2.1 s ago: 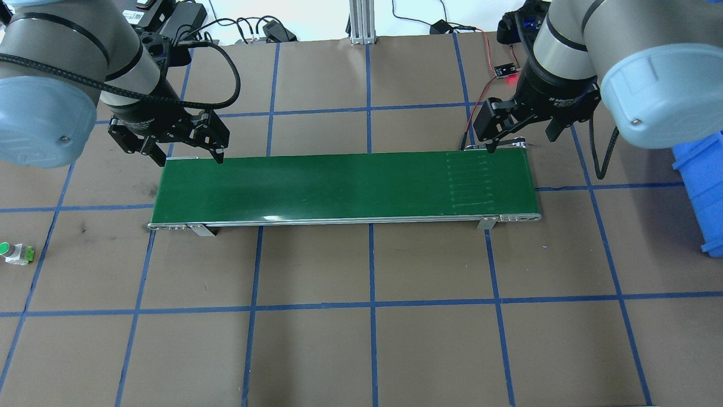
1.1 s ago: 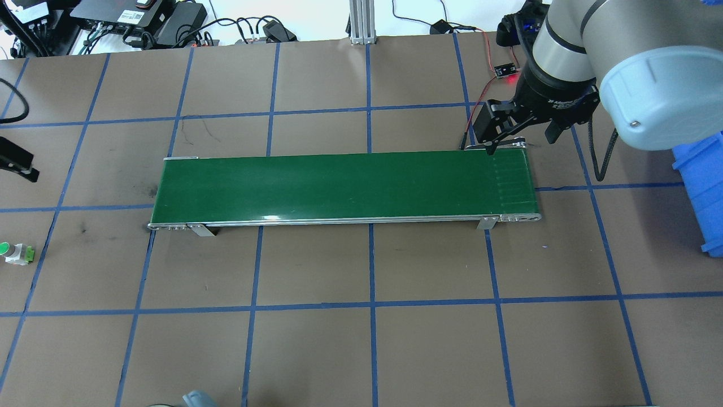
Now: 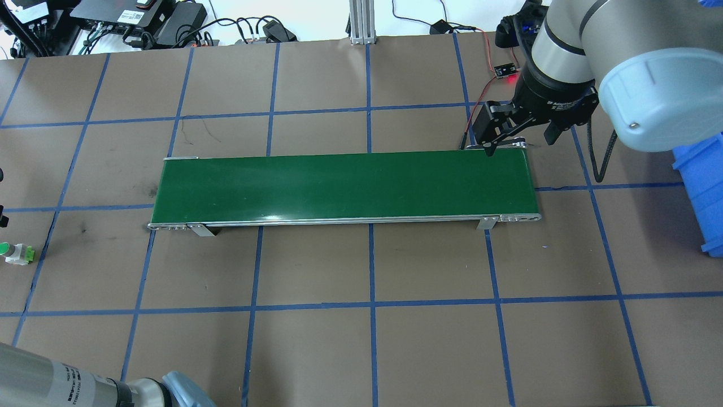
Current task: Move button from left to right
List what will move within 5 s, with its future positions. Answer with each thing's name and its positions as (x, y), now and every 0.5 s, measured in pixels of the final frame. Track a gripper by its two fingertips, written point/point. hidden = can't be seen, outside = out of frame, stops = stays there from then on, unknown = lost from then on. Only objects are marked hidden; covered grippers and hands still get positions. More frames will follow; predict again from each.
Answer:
green-capped white push button: (17, 253) (17, 253) (17, 253) (17, 253) (14, 240) (39, 186) (121, 166) (150, 177) (161, 184) (175, 187) (201, 187)
robot's left gripper: outside outside/(13, 231) outside/(30, 243) (21, 253)/(21, 253) (14, 244)/(14, 244) (42, 182)/(42, 182) (130, 160)/(130, 160) (158, 175)/(158, 175) (167, 182)/(168, 182) (155, 183)/(195, 184) (173, 172)/(215, 177)
robot's right gripper: (489, 152)/(546, 141) (489, 152)/(546, 141) (489, 151)/(546, 141) (489, 152)/(546, 141) (489, 150)/(546, 140) (487, 149)/(544, 139) (486, 150)/(543, 140) (485, 151)/(543, 141) (481, 153)/(537, 143) (468, 157)/(524, 146) (467, 152)/(522, 141)

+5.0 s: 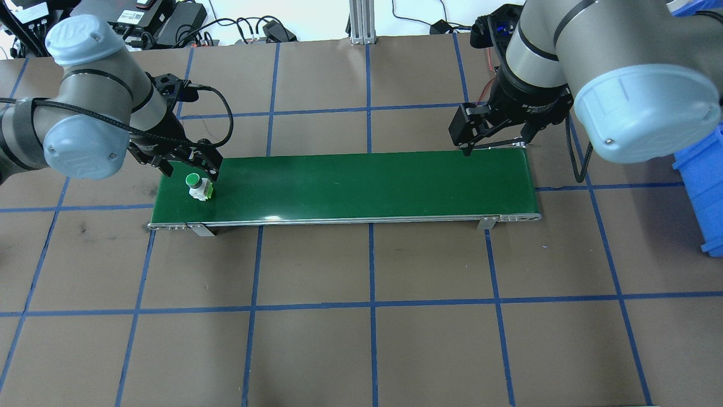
green-capped white push button: (200, 187) (219, 186) (246, 185) (269, 184) (294, 184) (316, 183) (341, 182) (366, 182) (387, 182) (412, 181) (437, 180)
robot's left gripper: (173, 172)/(215, 177) (159, 174)/(206, 180) (154, 174)/(203, 180) (158, 171)/(208, 178) (160, 168)/(212, 178) (161, 179)/(215, 190) (158, 192)/(211, 204) (156, 194)/(209, 207) (154, 193)/(207, 205) (151, 193)/(204, 205) (145, 195)/(199, 208)
robot's right gripper: (467, 152)/(522, 141) (466, 150)/(522, 139) (467, 150)/(524, 138) (467, 150)/(524, 138) (466, 152)/(521, 141) (452, 163)/(500, 154) (454, 168)/(498, 162) (450, 169)/(494, 169) (448, 166)/(494, 170) (442, 165)/(487, 173) (434, 163)/(478, 174)

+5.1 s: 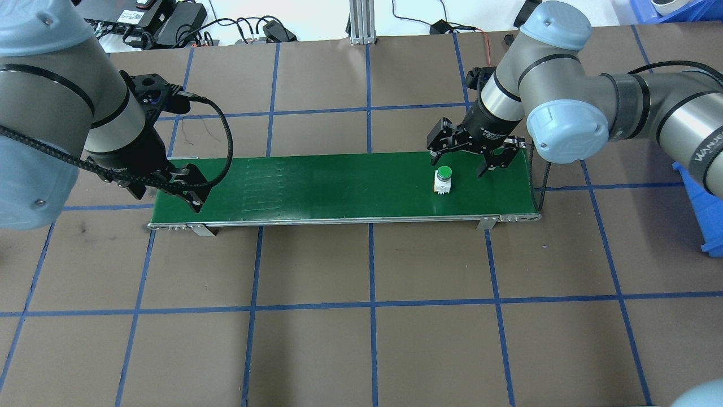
green-capped white push button: (443, 180) (457, 180) (476, 175) (530, 139) (619, 112) hidden hidden hidden hidden hidden hidden
robot's left gripper: (144, 194)/(198, 208) (141, 192)/(196, 206) (136, 190)/(192, 204) (137, 193)/(193, 207) (137, 192)/(192, 206) (130, 194)/(186, 209) stops
robot's right gripper: (434, 163)/(477, 174) (451, 178)/(464, 181) (472, 179)/(472, 179) (522, 138)/(522, 138) (633, 109)/(633, 109) outside outside outside outside outside (694, 128)/outside

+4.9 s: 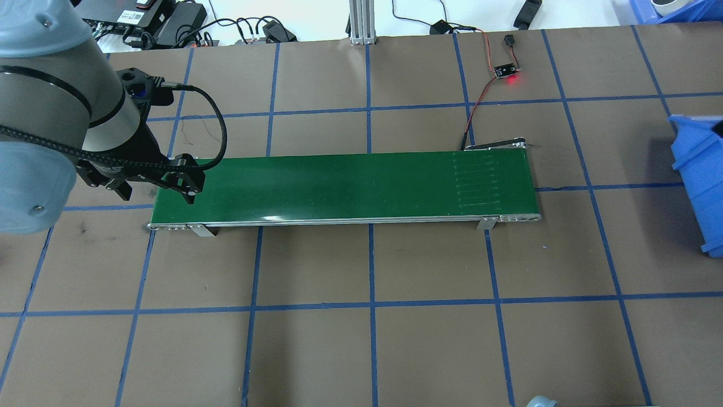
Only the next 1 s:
robot's right gripper: outside (553, 126)/(608, 106) (466, 142)/(523, 130)

